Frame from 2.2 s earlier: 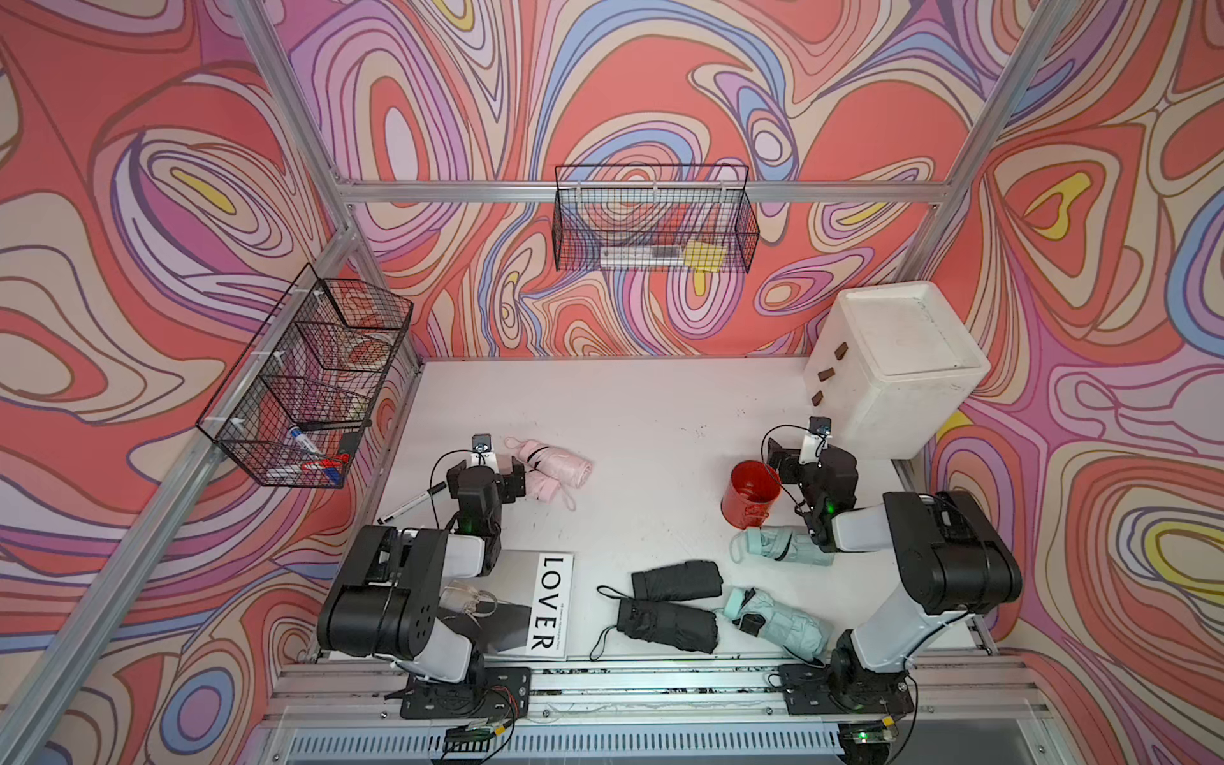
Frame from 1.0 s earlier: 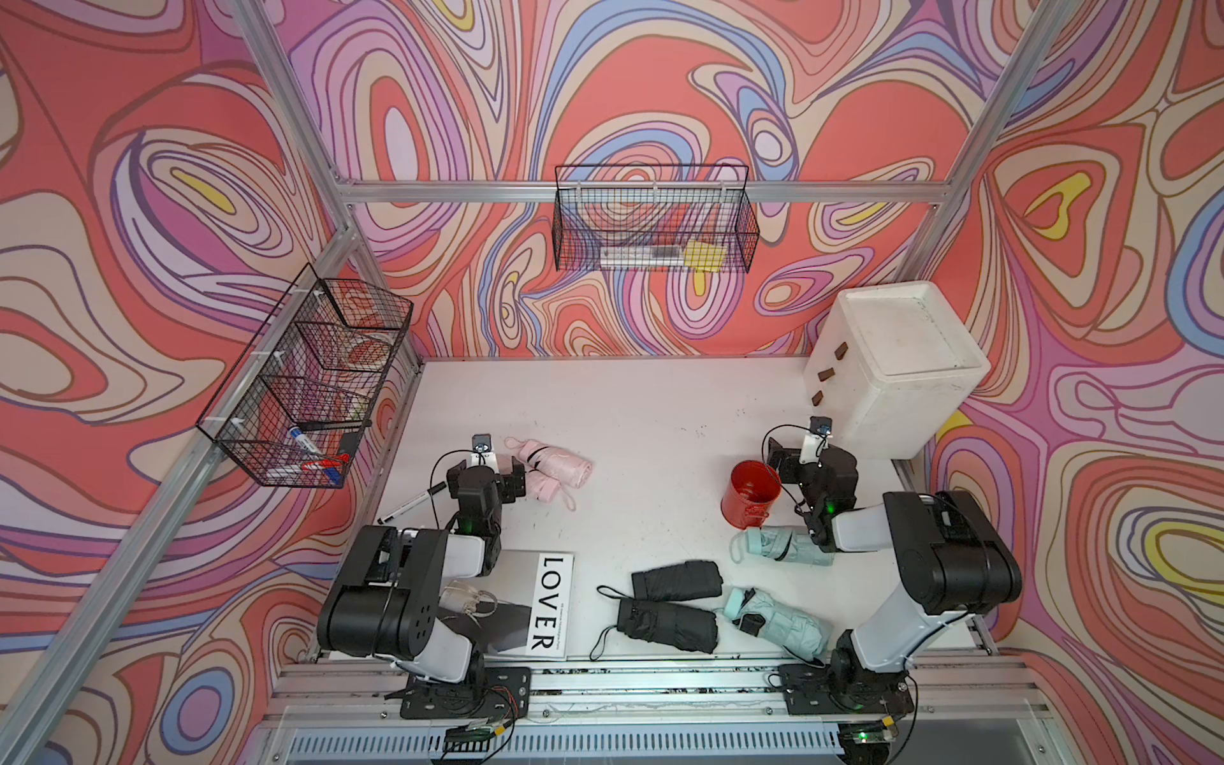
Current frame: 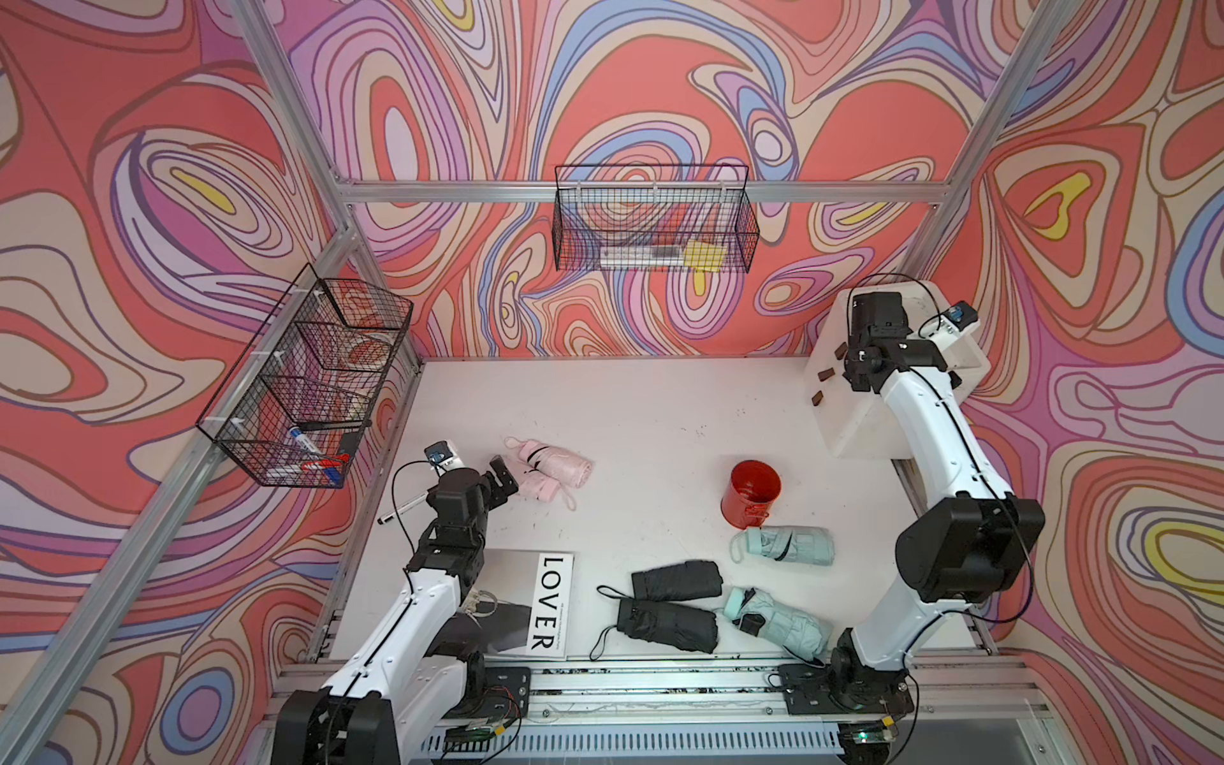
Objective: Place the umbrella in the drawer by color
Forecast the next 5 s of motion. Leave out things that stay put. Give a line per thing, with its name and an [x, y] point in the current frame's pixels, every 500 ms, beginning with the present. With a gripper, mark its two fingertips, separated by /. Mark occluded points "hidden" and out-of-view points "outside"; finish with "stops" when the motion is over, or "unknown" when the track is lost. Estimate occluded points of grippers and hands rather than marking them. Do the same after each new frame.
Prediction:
white drawer cabinet: [889, 369] [889, 369] [889, 369] [887, 367] [870, 384] [813, 397] [734, 402] [673, 402] [667, 400] [659, 402] [651, 402]
white top drawer: [897, 358] [897, 358] [896, 357] [895, 356] [882, 369] [821, 382] [736, 390] [674, 390] [667, 388] [659, 391] [651, 391]
white middle drawer: [880, 382] [880, 382] [879, 382] [878, 381] [865, 394] [808, 408] [731, 417] [671, 417] [665, 415] [657, 417] [649, 417]
robot's left gripper: [455, 480]/[499, 458] [471, 469]/[513, 449] [480, 473]/[521, 454] [481, 471]/[521, 451] [481, 471]/[521, 452] [484, 475]/[523, 455] [495, 447]/[534, 426] [538, 390]/[580, 374] [564, 362]/[608, 353] [574, 370]/[600, 367] [567, 368]/[576, 366]
robot's right gripper: [922, 349]/[958, 384] [930, 360]/[961, 389] [945, 372]/[966, 395] [941, 373]/[959, 399] [947, 391]/[951, 396] [898, 388]/[905, 393] [801, 367]/[808, 368] [726, 347]/[734, 347] [728, 327]/[745, 329] [704, 415]/[720, 416] [659, 435]/[676, 433]

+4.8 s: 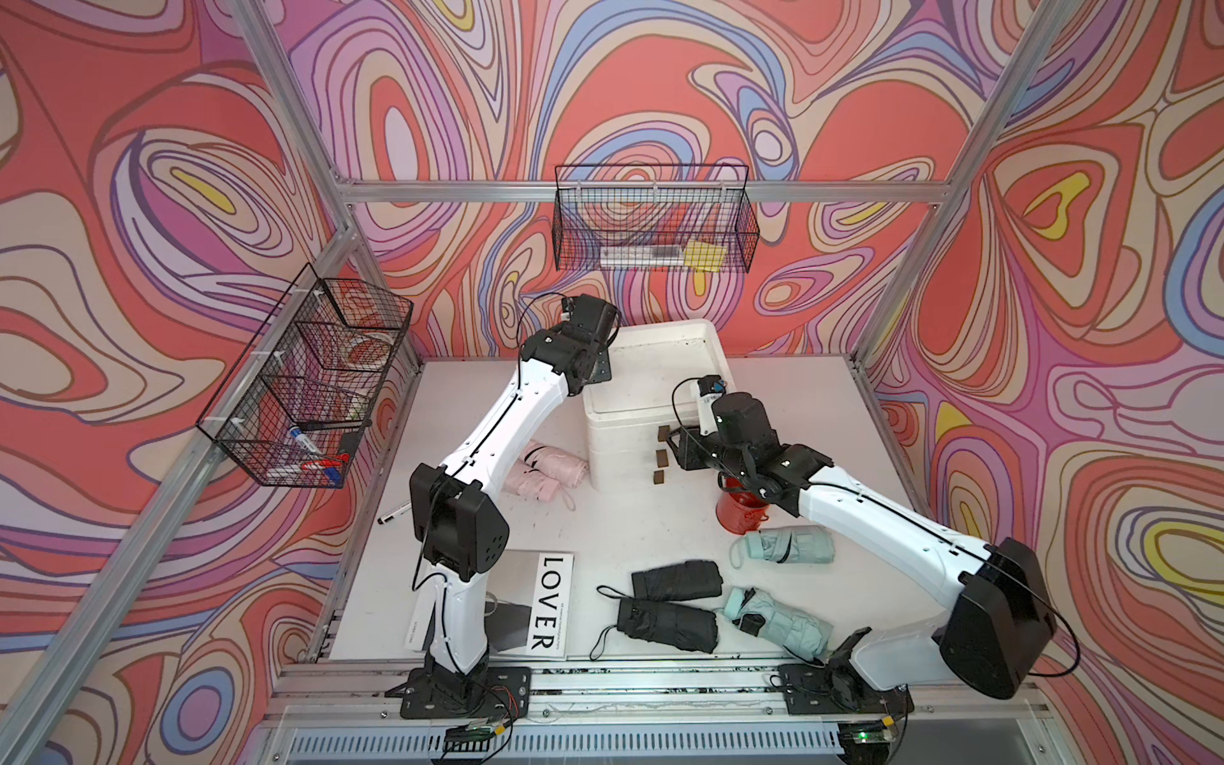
white top drawer: [654, 392] [646, 388] [635, 382] [635, 383] [637, 386] [642, 414] [646, 437] [650, 448] [652, 440] stops
robot's left gripper: [573, 367]/[587, 365] [561, 370]/[570, 368] [551, 373]/[560, 370] [550, 373]/[560, 370] [550, 374]/[559, 371] [550, 373]/[560, 371] [557, 367]/[566, 365] [561, 361]/[571, 360] [566, 353]/[576, 352] [563, 339]/[586, 336] [540, 323]/[592, 312]
robot's right gripper: [667, 436]/[683, 435] [641, 430]/[658, 428] [640, 422]/[656, 421] [642, 424]/[651, 423] [646, 426]/[648, 425] [652, 464]/[653, 464] [651, 482]/[653, 481] [653, 487]/[654, 487] [646, 491]/[662, 486] [679, 484]/[701, 478] [757, 521]/[793, 538]

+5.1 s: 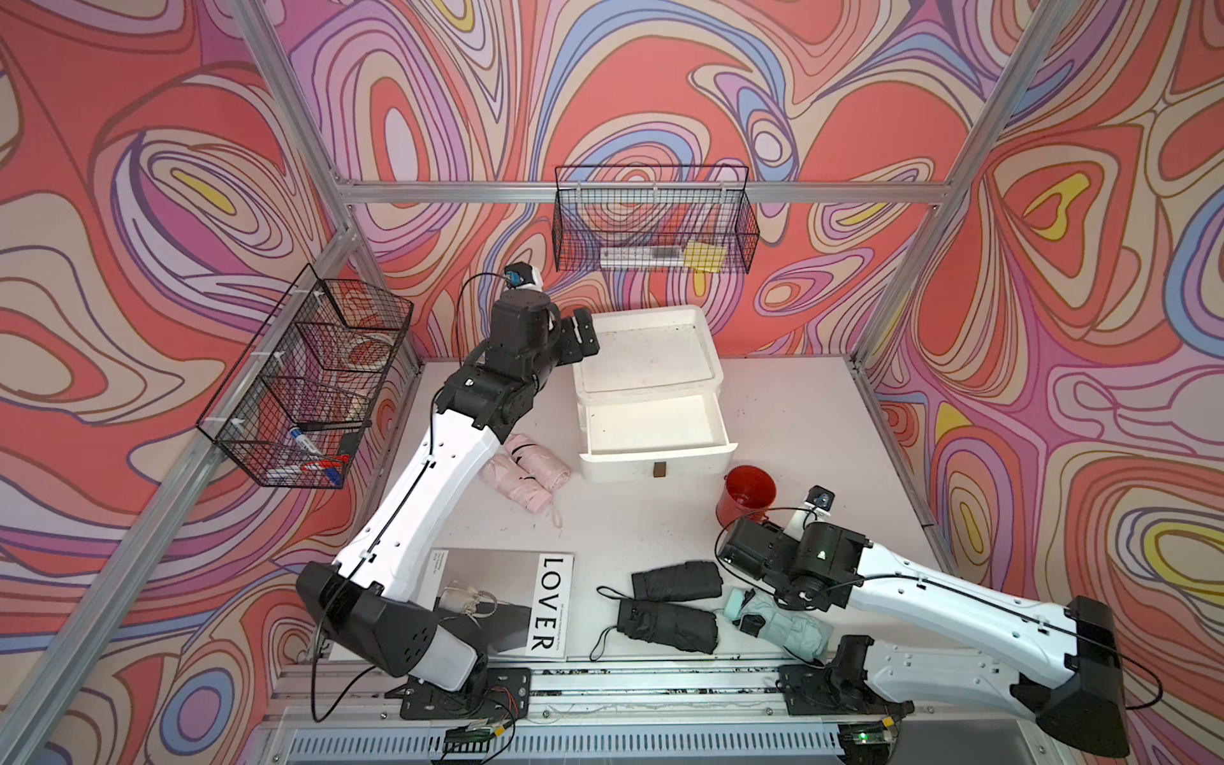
mint green folded umbrella: hidden [788, 545] [788, 545] [787, 543] [803, 499] [830, 427] [721, 416] [674, 438] [666, 430] [656, 382] [666, 428]
robot's left gripper: [537, 329]/[590, 317] [544, 439]/[593, 436] [531, 457]/[581, 461] [530, 457]/[580, 461] [530, 457]/[580, 461] [527, 456]/[577, 461] [558, 436]/[598, 442] [633, 424]/[663, 427] [653, 407]/[659, 407] [658, 357]/[667, 363] [675, 410]/[683, 423]
robot's right gripper: [767, 533]/[801, 551] [787, 524]/[814, 551] [771, 535]/[793, 564] [773, 537]/[786, 565] [797, 552]/[798, 554] [830, 448]/[833, 450] [709, 432]/[711, 432] [683, 455]/[684, 454] [682, 465]/[694, 451] [760, 428]/[791, 425] [780, 428]/[813, 431]

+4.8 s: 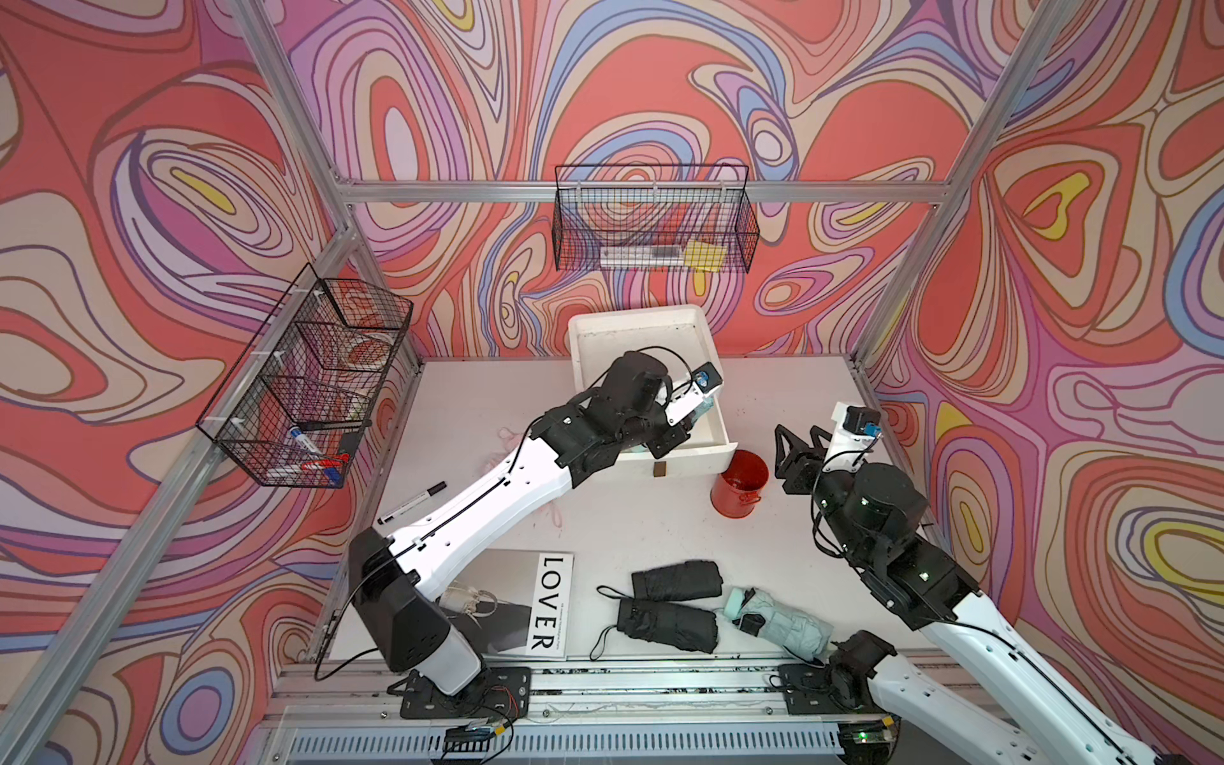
mint green folded umbrella: [778, 623] [778, 623] [778, 623] [778, 623] [778, 623] [778, 621] [778, 617] hidden [710, 490] [658, 499] [642, 503]
black folded umbrella: [677, 581] [677, 581] [677, 581] [677, 581] [677, 581] [676, 581] [675, 581] [658, 573] stops
robot's left gripper: [685, 404]/[691, 413] [668, 401]/[688, 433] [596, 409]/[641, 444] [507, 448]/[566, 477] [498, 449]/[558, 475] [495, 448]/[556, 473] [490, 451]/[552, 475] [492, 451]/[553, 475] [517, 441]/[576, 463] [588, 434]/[639, 452] [633, 454]/[673, 466]
robot's right gripper: [778, 427]/[811, 429] [775, 431]/[809, 433] [743, 414]/[787, 407] [732, 516]/[748, 470] [766, 609]/[768, 562] [761, 634]/[762, 587] [762, 635]/[760, 598] [736, 568]/[736, 565] [721, 506]/[720, 503] [635, 527]/[633, 526] [631, 522]/[629, 522]

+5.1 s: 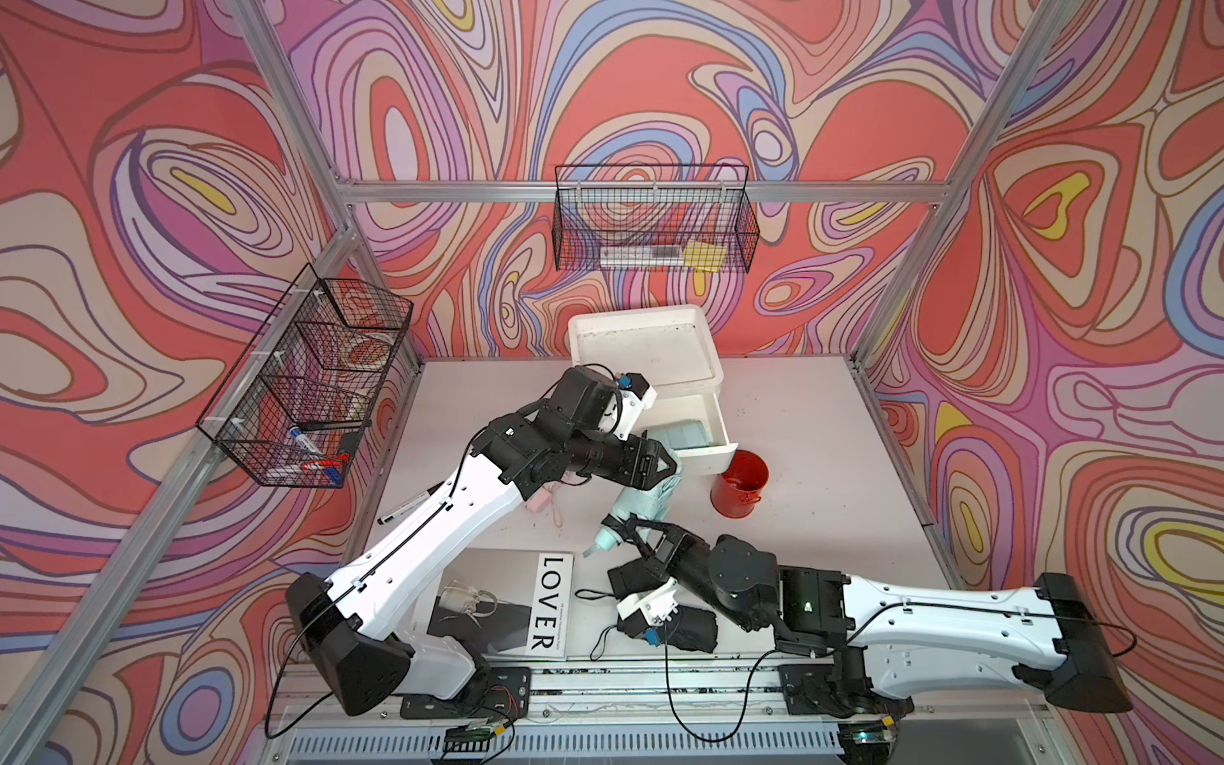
mint green folded umbrella: [643, 503] [642, 484] [646, 400] [661, 404] [660, 419] [660, 416] [655, 417] [651, 419] [650, 417] stops
robot's left gripper: [645, 461]/[674, 469] [655, 452]/[662, 455] [659, 353]/[666, 359] [694, 371]/[698, 379] [685, 377]/[698, 415] [630, 340]/[670, 368] [536, 309]/[587, 303] [559, 333]/[606, 327] stops
robot's right gripper: [632, 523]/[630, 522] [645, 532]/[630, 516] [681, 519]/[713, 465] [761, 479]/[825, 436] [763, 460]/[826, 427] [744, 457]/[809, 438] [686, 402]/[736, 396] [653, 398]/[691, 400] [650, 399]/[688, 396] [627, 400]/[664, 402] [621, 421]/[666, 413]

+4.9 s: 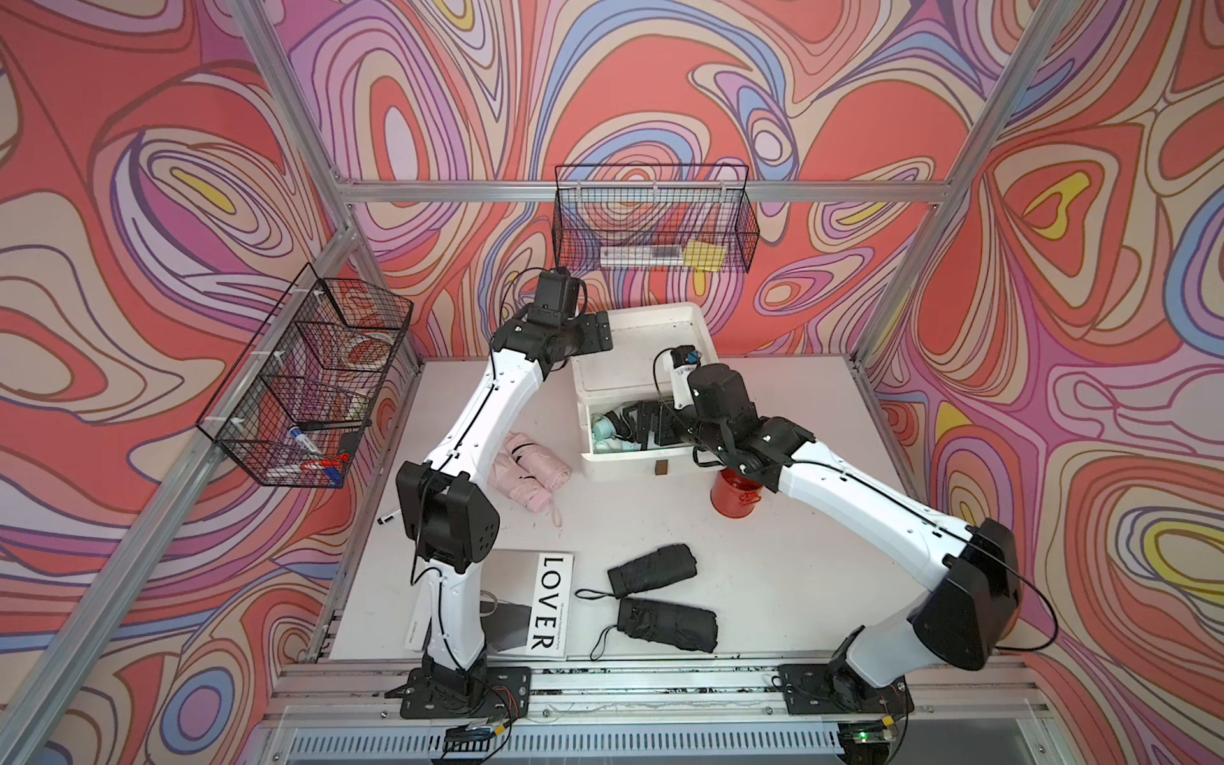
white top drawer: [654, 430] [654, 429] [648, 403] [643, 383] stops
white middle drawer: hidden hidden [643, 407] [641, 406] [641, 407] [641, 406] [639, 407] [639, 407] [639, 406] [642, 420] [646, 442]
robot's left gripper: [564, 337]/[607, 330] [566, 342]/[588, 339] [568, 346]/[577, 345] [568, 349]/[577, 348] [562, 356]/[571, 353] stops
robot's right gripper: [624, 413]/[667, 407] [624, 495]/[670, 482] [614, 455]/[659, 448] [596, 408]/[641, 401] [605, 426]/[647, 415] [595, 438]/[636, 424] [630, 452]/[665, 445] [634, 444]/[660, 440] [645, 442]/[646, 442] [652, 455]/[654, 454] [654, 485]/[655, 484]

